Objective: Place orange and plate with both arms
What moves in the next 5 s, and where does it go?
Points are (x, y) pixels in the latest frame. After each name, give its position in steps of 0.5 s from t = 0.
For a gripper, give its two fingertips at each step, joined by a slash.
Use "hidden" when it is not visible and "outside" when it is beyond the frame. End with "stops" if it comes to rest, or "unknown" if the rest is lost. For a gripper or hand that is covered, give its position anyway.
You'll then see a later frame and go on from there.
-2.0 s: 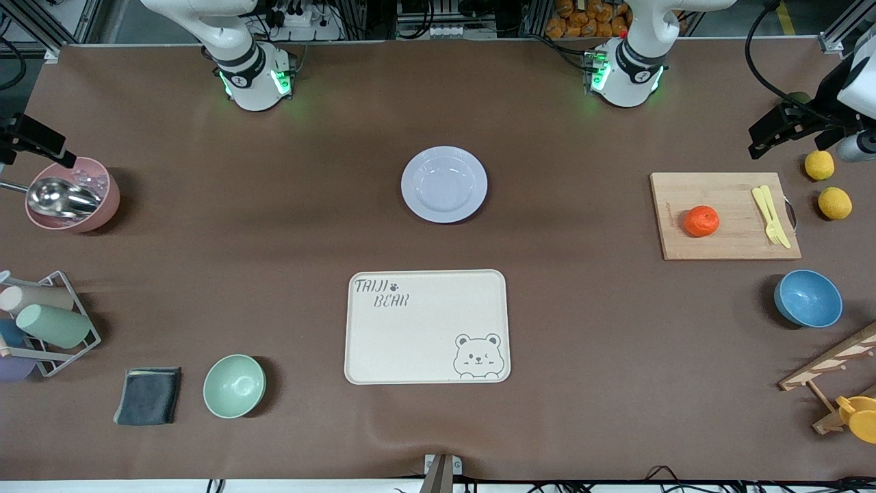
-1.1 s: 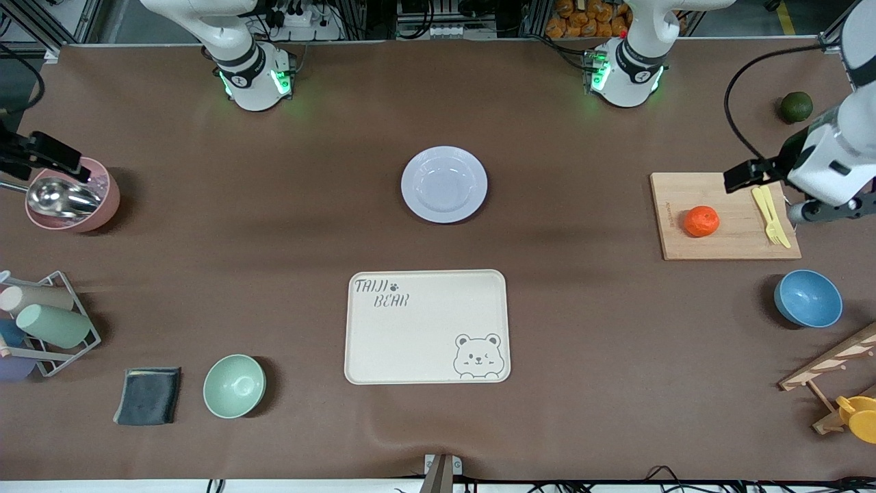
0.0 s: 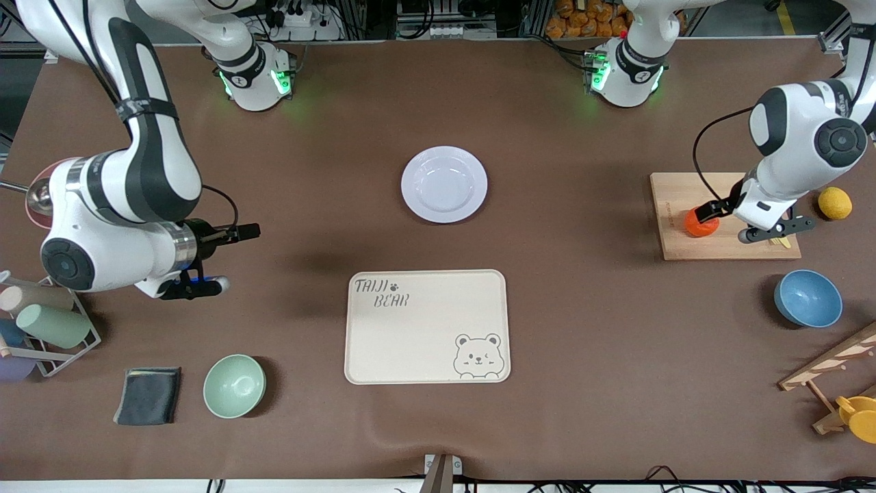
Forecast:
orange: (701, 220) (701, 220) (701, 220) (701, 220) (701, 220) (701, 220) (702, 222) (672, 225) (615, 226) (539, 208) hidden
robot's left gripper: (702, 220)/(740, 211) (701, 227)/(737, 218) (699, 227)/(734, 217) (696, 227)/(731, 217) (693, 226)/(727, 216) (691, 226)/(725, 216) (691, 228)/(716, 221) (688, 240)/(715, 234) (599, 236)/(627, 224) (507, 207)/(535, 195) (441, 173)/(467, 160)
robot's right gripper: (217, 234)/(255, 229) (192, 244)/(228, 242) (202, 245)/(237, 242) (221, 234)/(252, 231) (247, 214)/(273, 210) (259, 206)/(286, 200) stops

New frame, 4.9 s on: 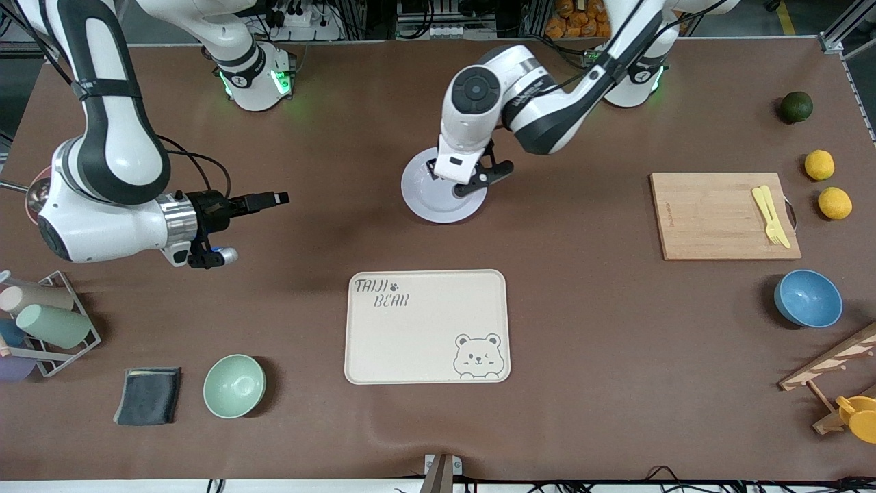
robot's left gripper: (443, 175)/(469, 162) (440, 172)/(464, 158) (438, 179)/(460, 166) (434, 186)/(456, 173) (433, 199)/(460, 182) (445, 216)/(474, 193) (520, 234)/(552, 206) (604, 259)/(637, 229) (631, 264)/(670, 241) (668, 263)/(716, 248) (722, 249)/(773, 237)
robot's right gripper: (262, 203)/(287, 197) (268, 198)/(293, 193) (289, 192)/(312, 187) (300, 184)/(324, 178) (309, 184)/(334, 177) (338, 186)/(363, 181) (367, 177)/(391, 173) (381, 172)/(404, 168) (389, 171)/(411, 166) (404, 166)/(426, 161) (407, 166)/(429, 162)

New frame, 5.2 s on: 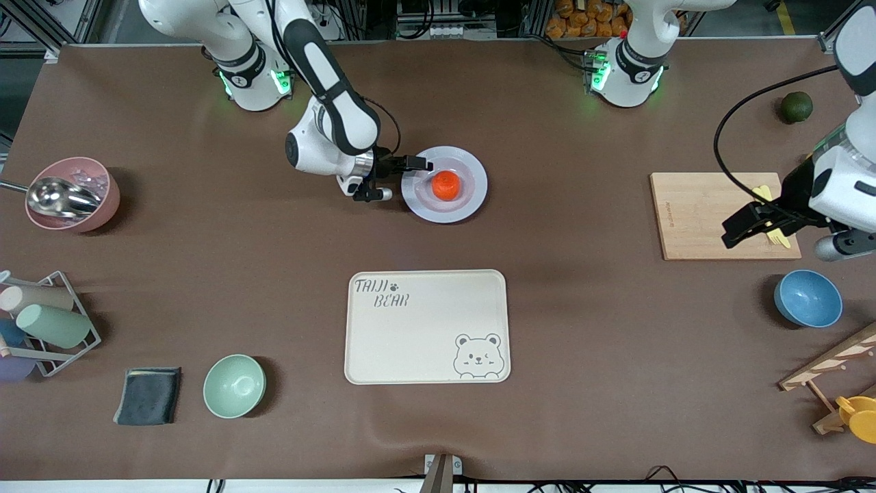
orange: (446, 185) (454, 188) (460, 189) (466, 191) (468, 202) (465, 233) (460, 278) (451, 313) (443, 328) (438, 332) (435, 336)
white round plate: (443, 185) (451, 186) (457, 188) (464, 190) (465, 202) (462, 232) (457, 277) (448, 311) (440, 326) (436, 331) (433, 335)
robot's left gripper: (729, 244)/(780, 232) (744, 228)/(798, 217) (728, 222)/(782, 213) (727, 214)/(782, 206) (728, 213)/(783, 204) (722, 211)/(777, 203) (723, 203)/(777, 194) (721, 200)/(775, 191) stops
robot's right gripper: (409, 169)/(431, 167) (421, 172)/(436, 171) (436, 171)/(438, 171) (439, 172)/(441, 172) (441, 174)/(443, 174) (436, 208)/(438, 208) (435, 250)/(436, 250) (427, 284)/(428, 285) (425, 295)/(426, 296) (417, 304)/(418, 305) (415, 306)/(417, 306)

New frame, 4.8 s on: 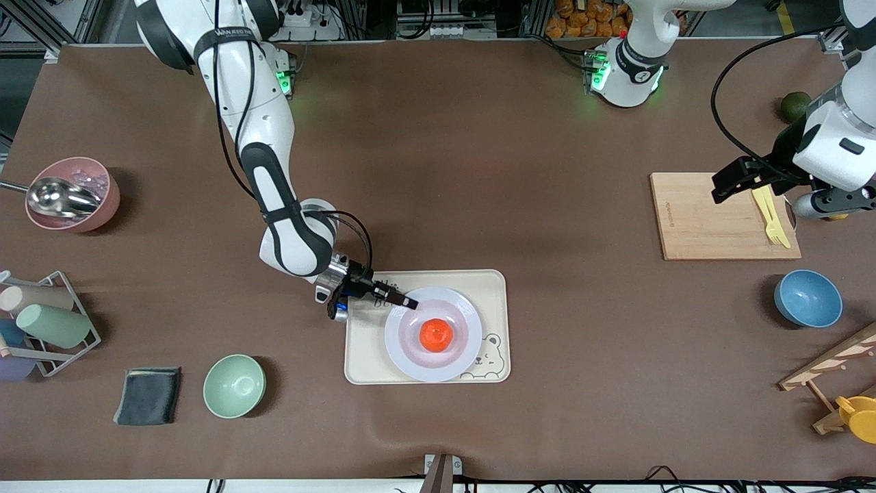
robot's left gripper: (717, 199)/(772, 191) (716, 199)/(771, 191) (715, 199)/(770, 191) (716, 199)/(770, 191) (722, 197)/(777, 192) (721, 197)/(777, 191) (722, 196)/(778, 190) (739, 183)/(795, 177) (742, 182)/(799, 176) (739, 182)/(795, 177) (734, 183)/(790, 178)
robot's right gripper: (415, 305)/(417, 306) (415, 306)/(417, 307) (410, 305)/(419, 310) (405, 305)/(414, 312) (401, 301)/(410, 307) (388, 296)/(399, 301) (347, 299)/(361, 301) (302, 300)/(321, 295) (231, 293)/(255, 280) (154, 266)/(188, 250) (77, 199)/(122, 193)

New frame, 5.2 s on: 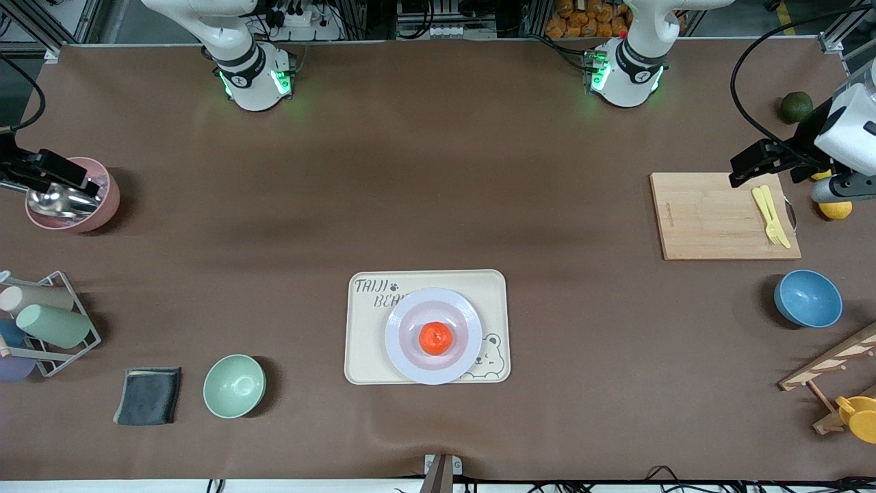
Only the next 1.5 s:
robot's right gripper: (49, 188)/(95, 192) (51, 174)/(103, 181) (60, 174)/(113, 179) (75, 175)/(128, 177)

